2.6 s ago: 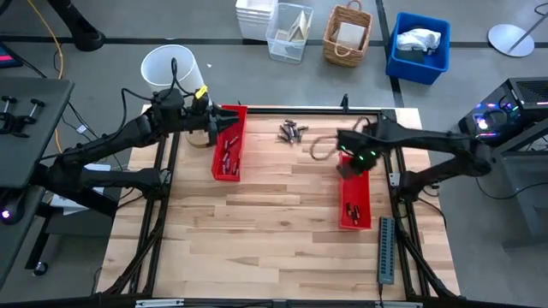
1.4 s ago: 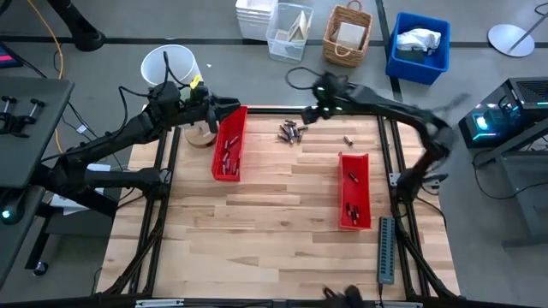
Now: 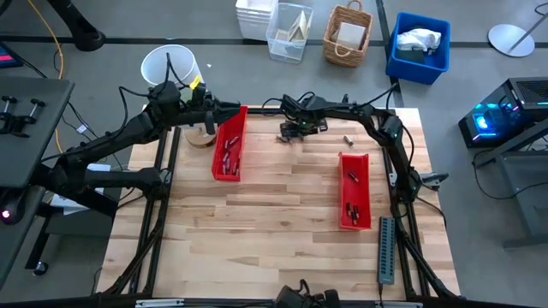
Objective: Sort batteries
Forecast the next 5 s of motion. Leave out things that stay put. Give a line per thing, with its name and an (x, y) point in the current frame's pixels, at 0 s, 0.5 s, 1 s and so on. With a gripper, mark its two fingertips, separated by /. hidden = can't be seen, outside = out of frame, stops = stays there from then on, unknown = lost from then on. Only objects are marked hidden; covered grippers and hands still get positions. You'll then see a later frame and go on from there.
black and copper battery: (299, 137) hidden hidden hidden hidden (347, 194) stops
robot's right gripper: (296, 135)/(305, 133) (301, 139)/(307, 138) (302, 143)/(304, 143) (317, 150)/(318, 149) (351, 184)/(353, 184) (330, 164)/(341, 160) (297, 124)/(301, 115) (304, 134)/(304, 125) (307, 135)/(307, 134) (316, 129)/(317, 128) (351, 179)/(352, 179)

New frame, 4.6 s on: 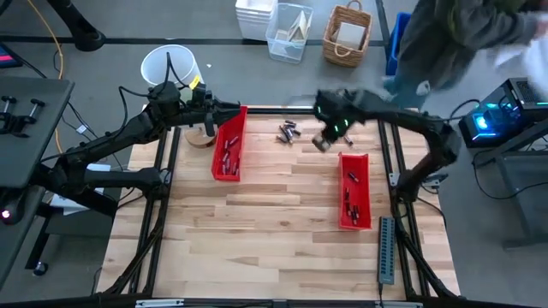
black and copper battery: (295, 132) (295, 132) (295, 132) hidden hidden hidden hidden hidden hidden hidden (354, 192)
robot's right gripper: (325, 139)/(326, 137) (351, 181)/(353, 181) (330, 154)/(340, 151) (293, 127)/(300, 121) (293, 130)/(298, 124) (296, 136)/(300, 131) (303, 136)/(304, 135) (315, 124)/(316, 123) (348, 173)/(349, 172) (347, 182)/(357, 179) (299, 129)/(308, 124)

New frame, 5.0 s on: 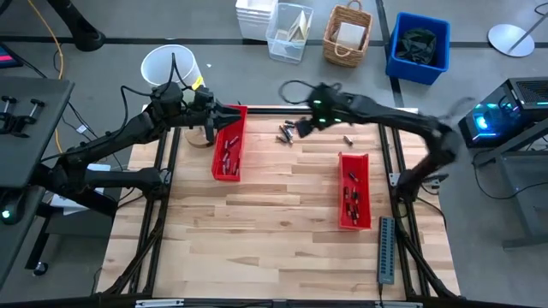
black and copper battery: (289, 138) (289, 138) hidden hidden hidden hidden hidden (348, 187) stops
robot's right gripper: (299, 129)/(308, 124) (286, 137)/(294, 131) (287, 141)/(295, 136) (288, 143)/(294, 140) (297, 146)/(298, 145) (311, 145)/(312, 144) (356, 170)/(358, 169) (331, 157)/(340, 155) (282, 140)/(290, 139) (280, 144)/(286, 142) (281, 146)/(288, 146)

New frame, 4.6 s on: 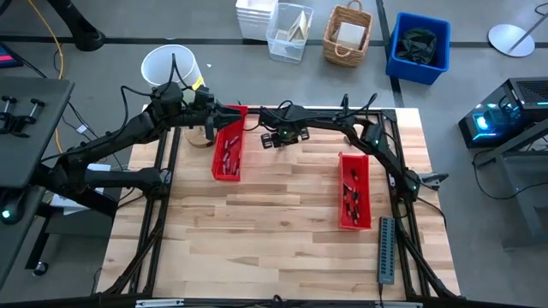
robot's left gripper: (240, 112)/(241, 117) (241, 115)/(241, 120) (241, 117)/(241, 122) (241, 115)/(241, 119) (247, 112)/(248, 116) (249, 109)/(250, 112) stops
robot's right gripper: (279, 145)/(286, 143) (282, 149)/(289, 148) (305, 159)/(306, 157) (350, 159)/(352, 159) (350, 170)/(357, 168) (346, 133)/(355, 130) (342, 142)/(350, 137) (344, 146)/(345, 145) (329, 137)/(331, 136) (300, 128)/(302, 128) (251, 130)/(252, 130)

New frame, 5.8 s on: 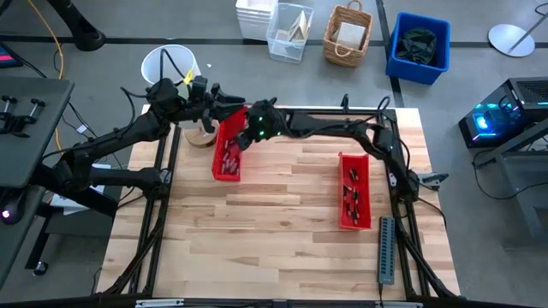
robot's left gripper: (245, 102)/(244, 106) (243, 94)/(242, 98) (243, 93)/(242, 97) (243, 93)/(242, 97) (243, 94)/(242, 98) (243, 94)/(242, 99) (243, 94)/(242, 99) (244, 95)/(243, 99) (242, 93)/(241, 97) stops
robot's right gripper: (231, 137)/(237, 134) (290, 127)/(297, 123) (288, 135)/(295, 130) (287, 138)/(294, 133) (298, 138)/(299, 138) (304, 129)/(305, 128) (239, 133)/(240, 132) (231, 142)/(236, 140) (266, 120)/(276, 115) (289, 132)/(297, 124) (287, 129)/(290, 122)

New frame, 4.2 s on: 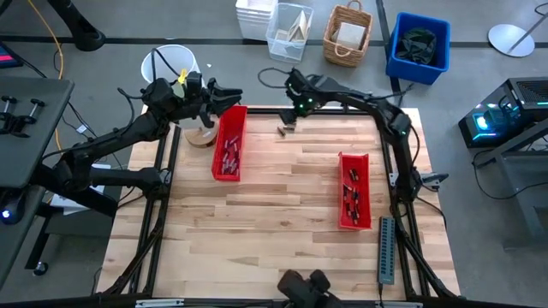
black and copper battery: (289, 128) hidden hidden hidden hidden hidden hidden hidden (347, 202) stops
black and copper battery: (281, 132) (281, 132) (281, 132) (278, 133) (275, 134) (271, 137) (271, 137) (271, 137) (271, 137) (271, 137) hidden
robot's left gripper: (242, 93)/(242, 97) (242, 90)/(242, 94) (242, 90)/(242, 94) (242, 90)/(242, 94) (242, 90)/(242, 94) (242, 90)/(242, 94) (242, 90)/(242, 94) (241, 89)/(241, 93) (239, 85)/(239, 89) stops
robot's right gripper: (285, 121)/(296, 117) (290, 130)/(296, 121) (287, 128)/(290, 122) (288, 137)/(291, 131) (296, 143)/(297, 141) (309, 141)/(310, 140) (342, 176)/(343, 176) (352, 184)/(355, 183) (349, 184)/(357, 181) (292, 142)/(299, 139) (268, 139)/(275, 135)

